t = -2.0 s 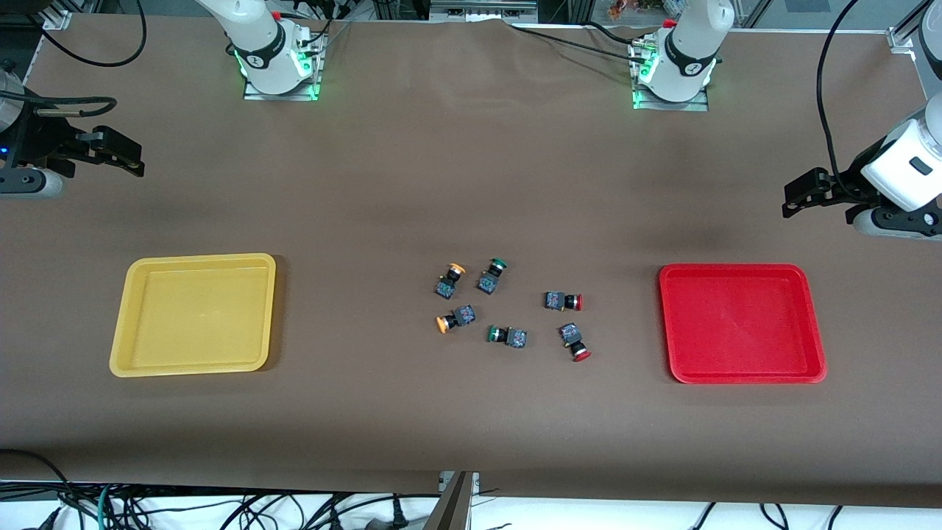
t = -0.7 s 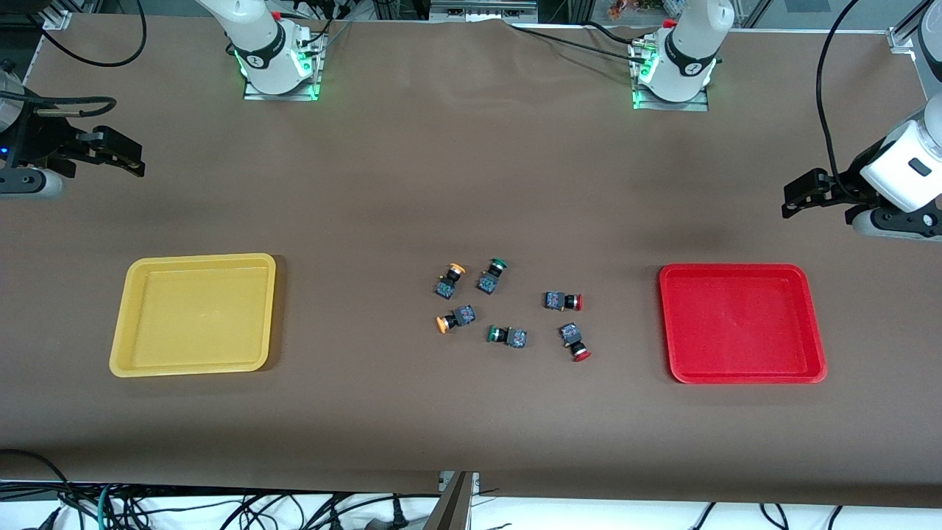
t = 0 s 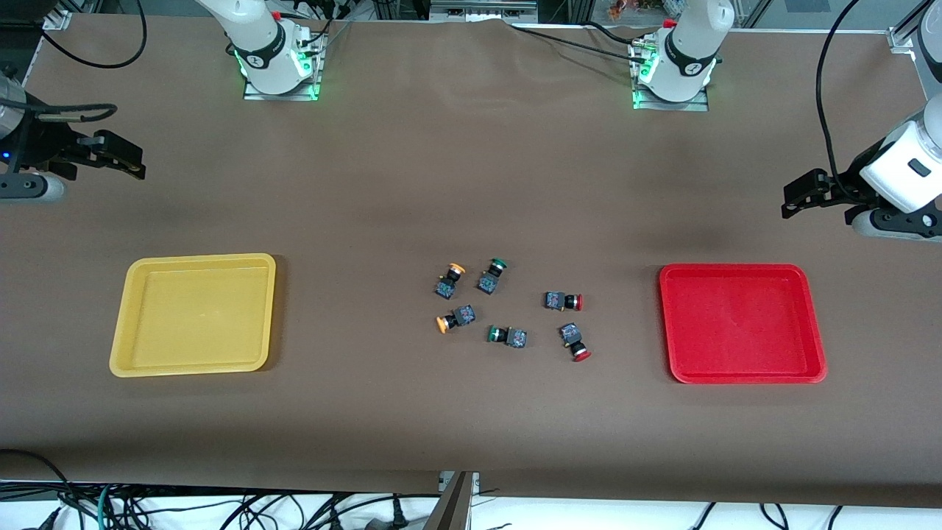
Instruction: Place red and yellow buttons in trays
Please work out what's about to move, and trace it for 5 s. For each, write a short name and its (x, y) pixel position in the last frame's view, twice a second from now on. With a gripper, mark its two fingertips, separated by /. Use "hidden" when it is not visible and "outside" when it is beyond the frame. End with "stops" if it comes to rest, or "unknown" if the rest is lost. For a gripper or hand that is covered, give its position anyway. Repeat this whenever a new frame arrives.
yellow push button: (450, 280) (450, 280) (450, 280) (450, 280) (450, 280) (450, 280) (450, 280) (450, 280) (446, 283) (441, 288) (436, 293)
robot's left gripper: (785, 212)/(843, 218) (785, 213)/(842, 218) (784, 213)/(842, 219) (784, 217)/(842, 223) (774, 221)/(832, 228) (741, 227)/(798, 236) (681, 236)/(735, 239) (621, 254)/(670, 247) (600, 274)/(632, 242) (592, 292)/(589, 247) (583, 299)/(576, 256)
robot's right gripper: (77, 174)/(140, 174) (82, 182)/(143, 181) (82, 183)/(144, 183) (97, 196)/(156, 196) (161, 248)/(209, 251) (254, 277)/(297, 291) (356, 286)/(391, 307) (405, 285)/(437, 305) (426, 278)/(459, 294) (430, 277)/(459, 291) (435, 284)/(450, 292)

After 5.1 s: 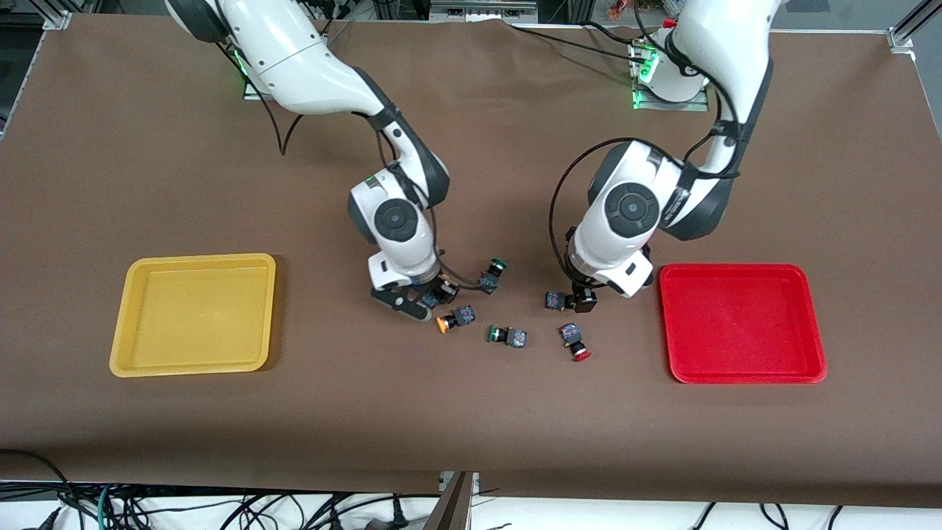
yellow push button: (434, 294) (358, 316) (269, 323) (191, 324) (160, 316) (173, 314) stops
red push button: (564, 300) (564, 300) (564, 300) (564, 300) (568, 301) (600, 305) (681, 312) (725, 313) (728, 309) (710, 308) (709, 311)
robot's left gripper: (573, 301)/(567, 259) (562, 308)/(557, 270) (559, 314)/(554, 277) (558, 314)/(553, 281) (557, 308)/(555, 292) (587, 309)/(585, 291) (664, 313)/(671, 296) (746, 314)/(761, 306) (711, 308)/(728, 307) (698, 307)/(725, 309) (702, 321)/(743, 322)
robot's right gripper: (425, 293)/(441, 300) (349, 322)/(367, 326) (250, 334)/(269, 335) (175, 329)/(195, 329) (153, 322)/(172, 322) (162, 317)/(180, 316) (158, 323)/(197, 320) (235, 323)/(273, 328) (336, 299)/(369, 320) (402, 299)/(428, 327) (443, 302)/(466, 331)

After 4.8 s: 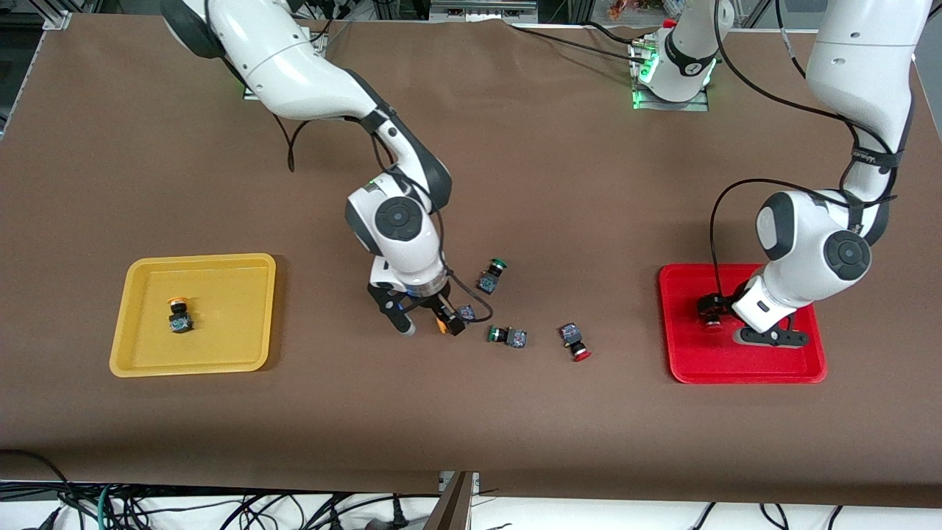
yellow push button: (456, 318) (456, 318) (456, 318) (452, 320) (420, 324) (327, 347) (261, 338) (231, 327) (222, 317) (226, 313) (228, 312)
red push button: (574, 342) (574, 342) (574, 342) (574, 342) (574, 342) hidden hidden (779, 334) (773, 329) stops
robot's left gripper: (702, 315)/(741, 317) (675, 325)/(717, 321) (593, 332)/(633, 317) (559, 341)/(591, 319) (560, 343)/(589, 323) (568, 343)/(581, 333) (628, 341)/(644, 331) (741, 331)/(759, 327) (764, 325)/(781, 326) (756, 324)/(786, 327) (790, 309)/(837, 315)
robot's right gripper: (429, 301)/(453, 330) (451, 299)/(474, 327) (451, 298)/(472, 324) (457, 310)/(467, 321) (417, 318)/(431, 329) (327, 328)/(344, 335) (241, 325)/(261, 328) (206, 320)/(225, 320) (210, 311)/(228, 309) (219, 306)/(236, 304) (182, 314)/(224, 309)

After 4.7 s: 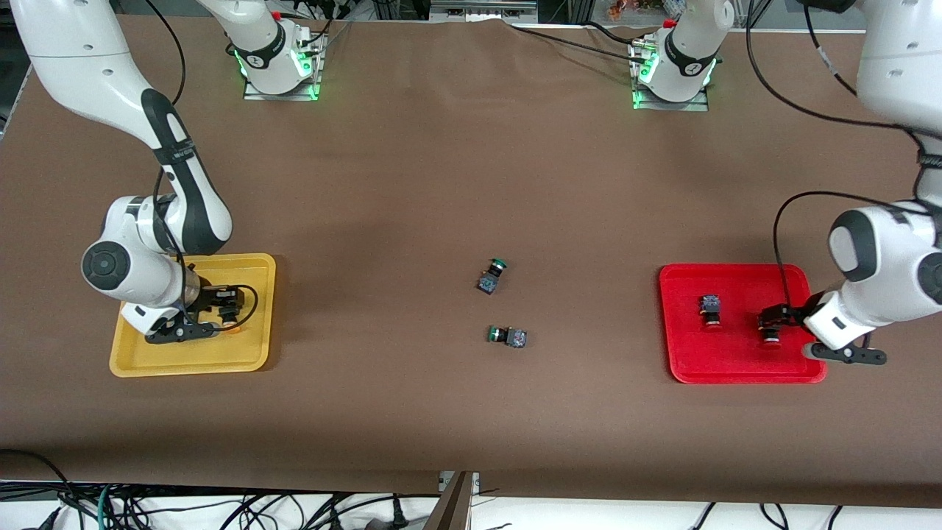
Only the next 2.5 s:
robot's left gripper: (765, 323)/(806, 327) (802, 282)/(854, 290) (806, 230)/(864, 234) (799, 197)/(860, 200) (804, 180)/(866, 183) (798, 171)/(857, 175)
robot's right gripper: (210, 308)/(236, 305) (160, 312)/(205, 306) (104, 287)/(157, 280) (64, 229)/(125, 221) (45, 175)/(112, 167) (64, 169)/(127, 164)

